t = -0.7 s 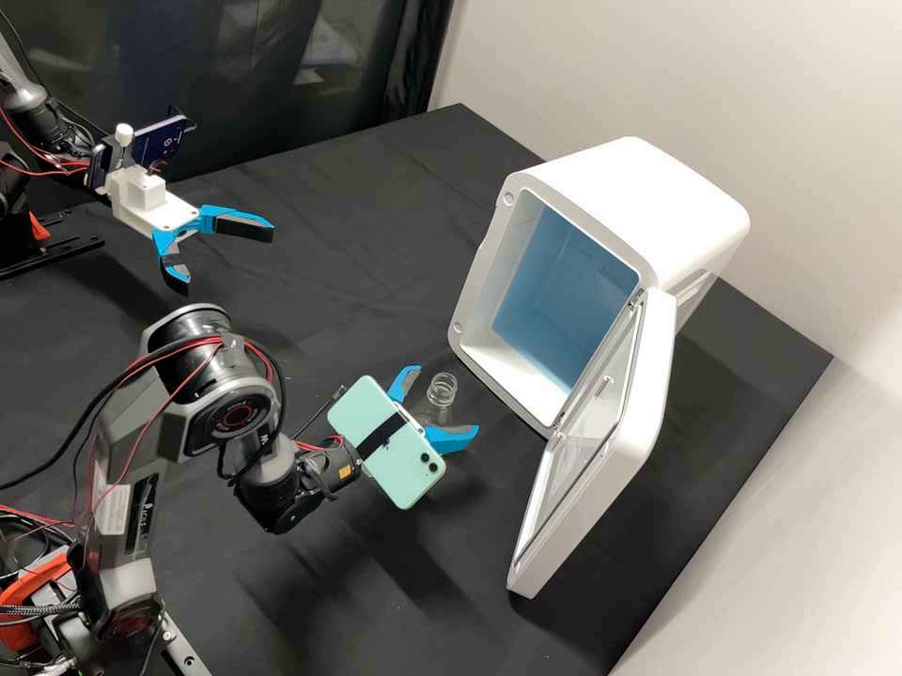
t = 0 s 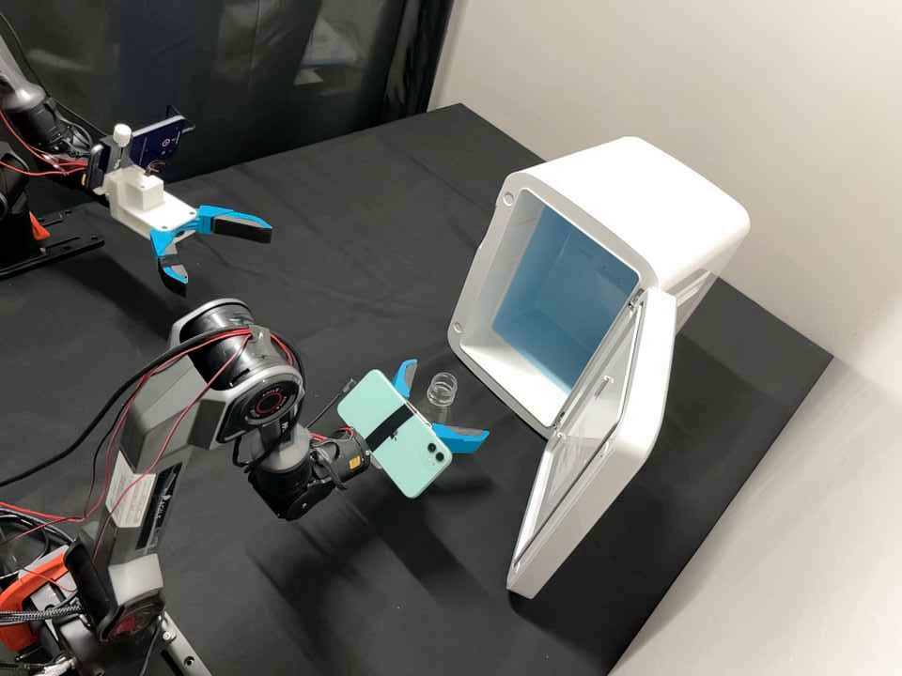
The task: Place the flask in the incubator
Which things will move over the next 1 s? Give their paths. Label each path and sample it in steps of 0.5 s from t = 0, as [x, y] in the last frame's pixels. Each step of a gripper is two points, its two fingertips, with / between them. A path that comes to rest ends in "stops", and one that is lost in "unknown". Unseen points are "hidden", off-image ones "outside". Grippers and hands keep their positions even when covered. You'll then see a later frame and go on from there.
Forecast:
right gripper: [416, 362]/[488, 432] [423, 366]/[483, 428] [431, 375]/[480, 425]

